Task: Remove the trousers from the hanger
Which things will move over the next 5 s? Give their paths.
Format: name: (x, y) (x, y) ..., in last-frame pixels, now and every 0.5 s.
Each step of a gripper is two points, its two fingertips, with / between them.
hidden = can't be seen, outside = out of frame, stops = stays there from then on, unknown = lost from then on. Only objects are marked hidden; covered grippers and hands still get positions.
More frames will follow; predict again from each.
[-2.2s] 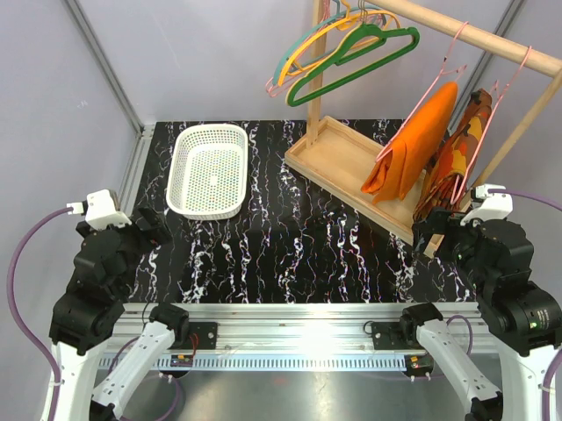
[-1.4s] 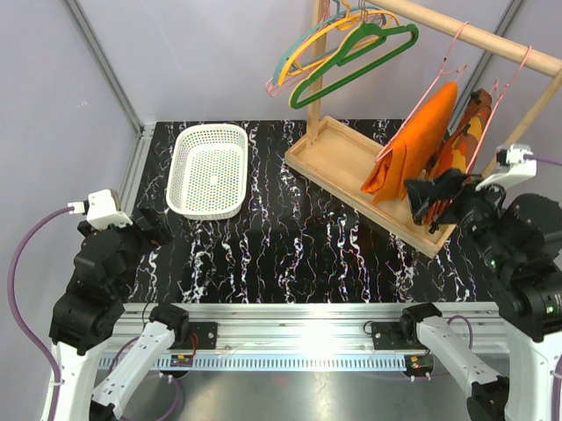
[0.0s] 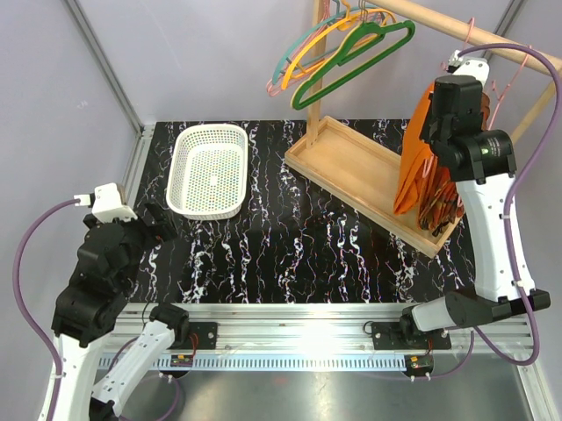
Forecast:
orange trousers: (419, 153) (417, 148) (413, 143) (397, 162) (381, 180) (359, 183) (329, 161) (300, 135) (300, 126) (306, 121) (322, 125)
pink wire hanger: (443, 104) (444, 89) (441, 82) (425, 107) (409, 132) (386, 141) (352, 124) (329, 106) (331, 101) (338, 98) (346, 98)
robot's left gripper: (132, 219)/(169, 209) (137, 217)/(174, 209) (147, 217)/(183, 210) (165, 206)/(199, 200) (224, 191)/(259, 196) (297, 194)/(331, 215) (322, 171)/(359, 194) (308, 172)/(336, 187) (294, 174)/(325, 191) (313, 165)/(333, 177) (307, 149)/(337, 164)
robot's right gripper: (440, 126)/(440, 126) (449, 104)/(449, 105) (451, 88)/(452, 88) (444, 106)/(444, 106) (400, 163)/(400, 163) (398, 152)/(399, 152) (365, 139)/(366, 139) (340, 129)/(341, 129) (340, 124)/(341, 124) (348, 125)/(349, 125) (351, 125)/(351, 125)

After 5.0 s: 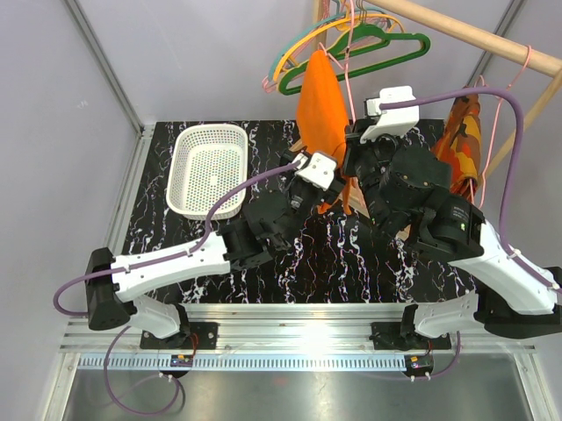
orange trousers: (323, 125) (316, 125) (310, 142) (304, 162) (286, 176) (247, 178) (177, 162) (175, 162) (204, 169) stops
pink wire hanger: (346, 98) (343, 98) (339, 118) (333, 142) (334, 173) (348, 207) (371, 198) (386, 193) (396, 185) (400, 163) (407, 134)
robot's left gripper: (308, 148)/(338, 164) (321, 145)/(340, 155) (323, 141)/(326, 142) (305, 142)/(305, 143) (269, 135)/(270, 136) (221, 122)/(222, 122) (144, 106)/(144, 106) (197, 124)/(197, 124) (220, 130)/(221, 130) (228, 144)/(231, 143) (202, 129)/(224, 113)
robot's right gripper: (351, 125)/(351, 125) (349, 126)/(350, 126) (346, 128)/(347, 128) (348, 151)/(348, 151) (339, 200)/(339, 200) (354, 224)/(354, 224) (377, 215)/(378, 215) (395, 212)/(395, 212) (403, 207)/(403, 207) (404, 189)/(405, 189) (401, 133)/(401, 133)

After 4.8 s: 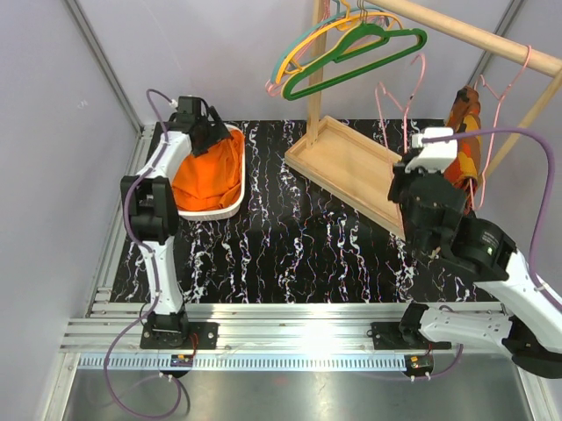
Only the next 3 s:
pink wire hanger: (398, 145) (421, 120) (436, 100) (436, 98) (436, 97) (430, 96) (430, 94)
robot's left gripper: (209, 150)/(229, 136) (186, 139)/(210, 122) (174, 188)/(206, 178) (140, 206)/(176, 195) (134, 219)/(170, 209) (132, 225)/(170, 220) (135, 227)/(172, 223)
robot's right gripper: (402, 162)/(403, 162) (406, 120)/(406, 121) (429, 113)/(430, 113) (394, 128)/(433, 137) (408, 201)/(447, 203) (413, 227)/(451, 228) (411, 221)/(450, 222)

